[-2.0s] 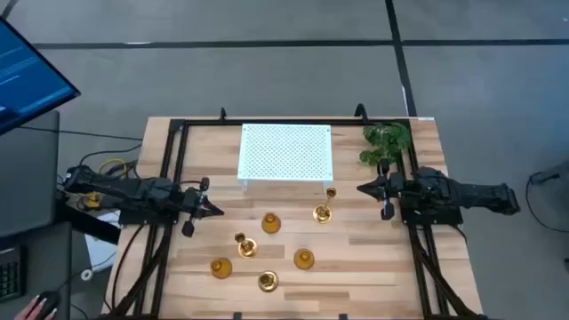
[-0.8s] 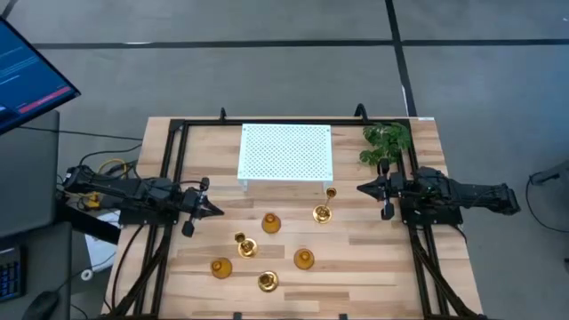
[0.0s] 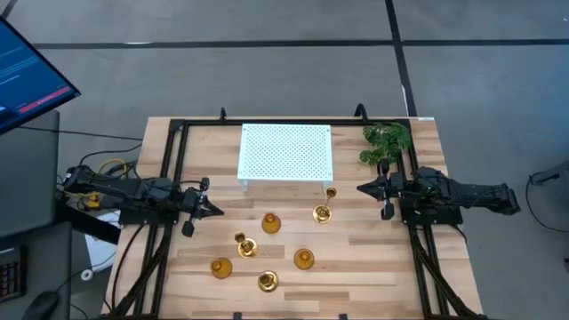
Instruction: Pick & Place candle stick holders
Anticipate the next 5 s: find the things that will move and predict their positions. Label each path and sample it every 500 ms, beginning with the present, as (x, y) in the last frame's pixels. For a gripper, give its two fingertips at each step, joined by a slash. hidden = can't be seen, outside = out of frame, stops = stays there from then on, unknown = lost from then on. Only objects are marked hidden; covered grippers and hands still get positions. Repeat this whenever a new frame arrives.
tall brass candlestick holder: (325, 207) (325, 207) (325, 207) (325, 207) (325, 207) (325, 207) (325, 205) (322, 190) (310, 148) (314, 119) (315, 121)
robot's right gripper: (356, 188)/(356, 188) (356, 187)/(356, 187) (357, 185)/(357, 185) (348, 196)/(348, 196) (337, 200)/(337, 196) (322, 208)/(321, 196) (323, 201)/(323, 200) (319, 187)/(319, 187) (305, 133)/(305, 132) (309, 109)/(309, 108) (316, 115)/(317, 109)

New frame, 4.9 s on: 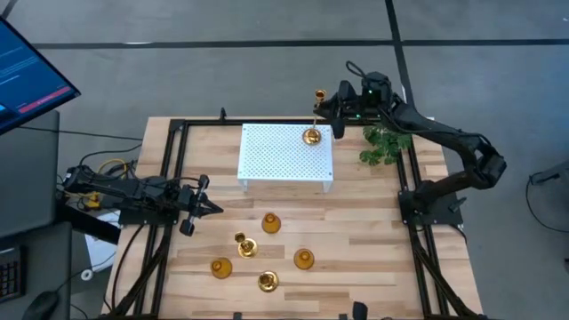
robot's left gripper: (225, 211)/(224, 211) (225, 211)/(224, 211) (226, 222)/(226, 223) (229, 230)/(229, 231) (227, 235)/(227, 235) (228, 236)/(228, 236) (236, 237)/(233, 241) (244, 244)/(240, 249) (248, 247)/(244, 252) (248, 247)/(247, 249) (250, 247)/(250, 247)
robot's right gripper: (313, 112)/(314, 107) (336, 137)/(337, 128) (335, 170)/(334, 165) (333, 188)/(333, 186) (331, 203)/(332, 203) (323, 210)/(323, 210) stops

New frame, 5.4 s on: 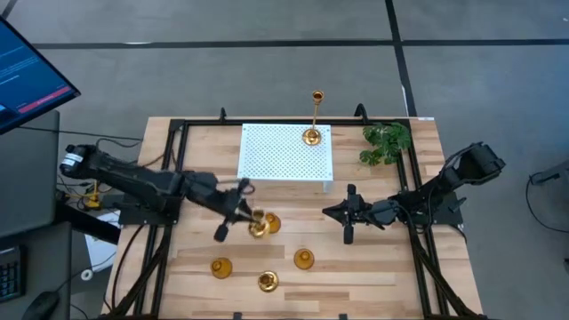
medium brass candlestick holder: (258, 225) (271, 175) (284, 125) stops
robot's left gripper: (261, 219)/(261, 220) (278, 143)/(278, 144) (285, 120)/(285, 120) (290, 118)/(290, 119) (288, 116)/(289, 120) (264, 124)/(266, 129) (238, 209)/(237, 210) (236, 248)/(235, 248) (256, 250)/(252, 254) (264, 262)/(253, 272) (271, 274)/(260, 283)

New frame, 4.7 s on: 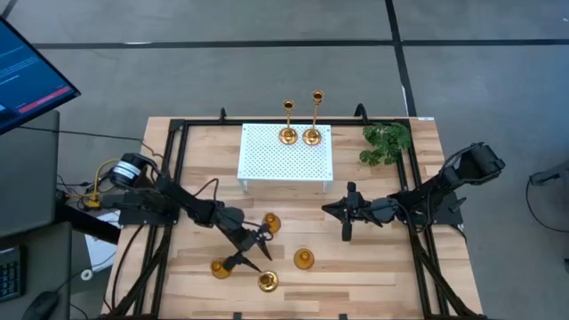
short brass candlestick holder: (268, 281) (268, 281) (263, 259) (259, 236) (257, 209) (261, 159) (264, 128) stops
robot's left gripper: (271, 262)/(261, 273) (272, 281)/(262, 290) (272, 284)/(268, 288) (271, 267)/(270, 268) (257, 197)/(257, 197) (265, 135)/(266, 136) (266, 116)/(266, 116) (269, 117)/(270, 118) (269, 119)/(269, 120) (267, 120)/(269, 123) (260, 118)/(264, 123)

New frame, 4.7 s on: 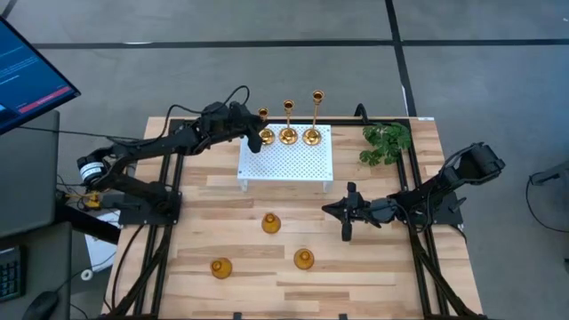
robot's left gripper: (266, 118)/(269, 123) (253, 122)/(256, 128) (240, 171)/(240, 172) (239, 209)/(239, 209) (244, 224)/(244, 224) (251, 224)/(250, 228) (260, 216)/(259, 230) (268, 210)/(268, 224) (271, 212)/(271, 227) (275, 213)/(275, 227) (275, 216)/(275, 225)

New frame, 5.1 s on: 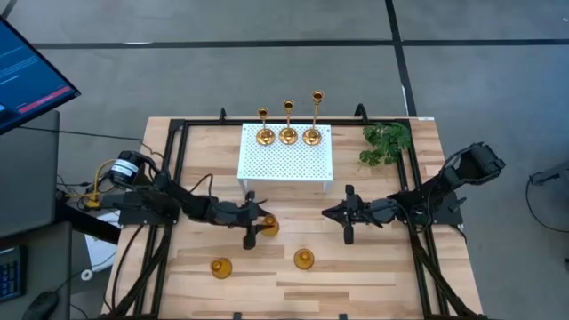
amber glass candle holder: (269, 226) (265, 217) (259, 179) (257, 161) (258, 155) stops
robot's left gripper: (274, 218)/(274, 227) (268, 208)/(268, 217) (259, 168)/(262, 177) (256, 144)/(261, 151) (258, 143)/(263, 150) (257, 143)/(263, 151) (256, 141)/(263, 151) (245, 147)/(251, 159) (248, 189)/(247, 197) (246, 224)/(246, 224) (238, 241)/(238, 241)
robot's right gripper: (322, 213)/(322, 212) (322, 213)/(322, 212) (322, 213)/(322, 212) (322, 213)/(322, 213) (322, 213)/(322, 213) (322, 213)/(322, 213) (322, 213)/(322, 213) (322, 213)/(322, 213) (322, 216)/(322, 215) (320, 233)/(320, 233) (323, 245)/(322, 239)

